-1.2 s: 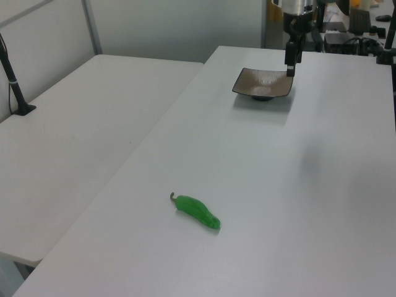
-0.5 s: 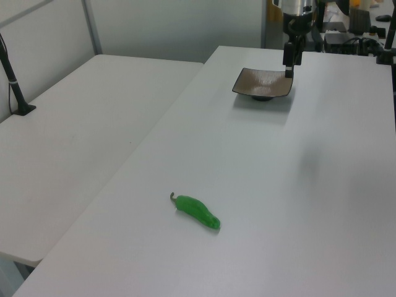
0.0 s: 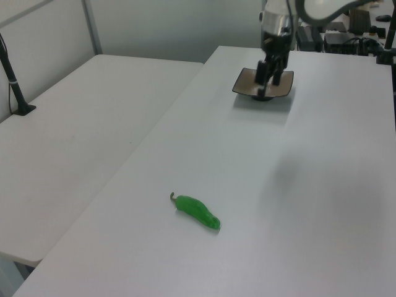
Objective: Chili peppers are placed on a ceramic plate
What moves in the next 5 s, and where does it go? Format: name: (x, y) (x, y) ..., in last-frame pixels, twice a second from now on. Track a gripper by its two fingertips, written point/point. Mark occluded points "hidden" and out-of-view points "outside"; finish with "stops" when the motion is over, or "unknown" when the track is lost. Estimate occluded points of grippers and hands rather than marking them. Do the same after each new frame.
green chili pepper: (197, 211) (197, 211) (197, 211) (197, 211) (197, 211) (197, 211) (198, 207) (198, 201) (219, 186) (228, 151) (235, 120)
gripper: (275, 86)/(262, 96) (246, 121)/(228, 129) (217, 149)/(198, 155) (206, 195)/(184, 203) (204, 205)/(182, 214) (204, 208)/(183, 217) (197, 214)/(189, 218) (199, 203)/(192, 207) (222, 189)/(218, 195) (230, 151)/(228, 158) (237, 120)/(236, 127)

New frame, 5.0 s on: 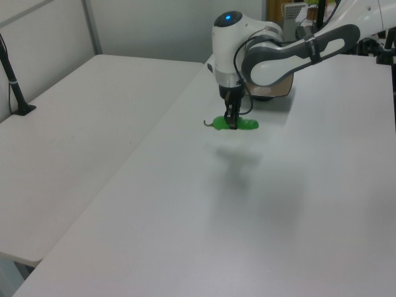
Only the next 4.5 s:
green chili pepper: (234, 123) (241, 91) (247, 67) (253, 69) (259, 83) (263, 84) stops
gripper: (237, 123)/(235, 129) (244, 89)/(241, 95) (250, 63)/(247, 68) (257, 63)/(254, 68) (261, 61)/(255, 71) (260, 57)/(251, 70) (270, 63)/(260, 72) (289, 63)/(280, 72) (298, 69)/(291, 82) (299, 66)/(294, 80)

